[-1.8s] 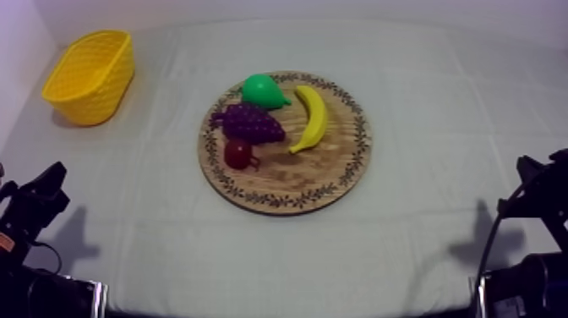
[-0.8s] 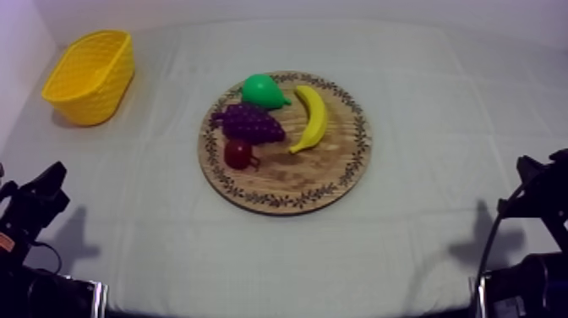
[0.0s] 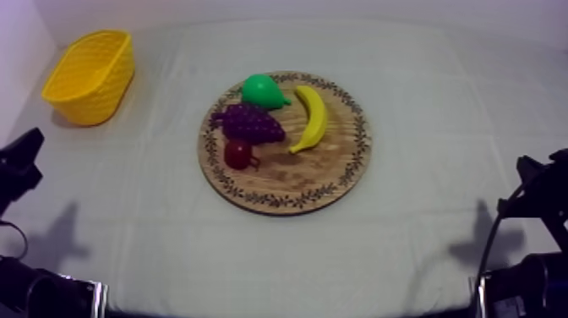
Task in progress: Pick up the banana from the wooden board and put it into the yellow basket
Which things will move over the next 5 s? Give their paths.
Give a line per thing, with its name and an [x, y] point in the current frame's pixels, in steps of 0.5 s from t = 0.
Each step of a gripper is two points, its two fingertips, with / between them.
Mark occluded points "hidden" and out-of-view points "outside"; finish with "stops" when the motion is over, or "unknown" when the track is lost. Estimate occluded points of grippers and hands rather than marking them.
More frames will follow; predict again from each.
yellow banana: [313, 120] [313, 120] [313, 120] [313, 120] [313, 120] [313, 120] [313, 120] [313, 120] [313, 120] [315, 119] [312, 102]
robot's left gripper: [41, 134]/[41, 134] [57, 40]/[57, 40] outside [258, 10]/[264, 10] [290, 48]/[303, 49] [272, 70]/[330, 75] [289, 90]/[347, 93] [299, 96]/[352, 100] [294, 106]/[339, 108] [303, 112]/[335, 113] [309, 108]/[328, 108]

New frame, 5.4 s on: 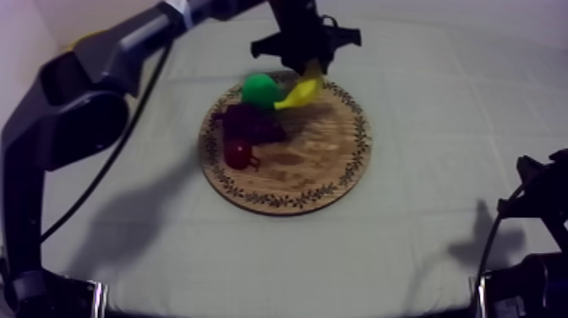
yellow banana: [306, 80] [212, 53] [117, 25] [44, 8] [58, 31] [77, 58] [86, 77] [89, 86] stops
robot's left gripper: [298, 71]/[319, 70] [203, 8]/[226, 3] outside outside [54, 20]/[70, 13] [82, 55]/[97, 50] [79, 68]/[107, 59] [58, 66]/[95, 52] [29, 52]/[64, 37] [3, 51]/[24, 36] outside

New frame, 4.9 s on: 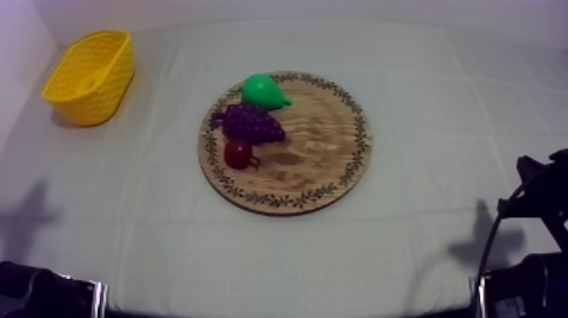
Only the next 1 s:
robot's left gripper: outside [4, 106]/[5, 106] [57, 165]/[57, 165]

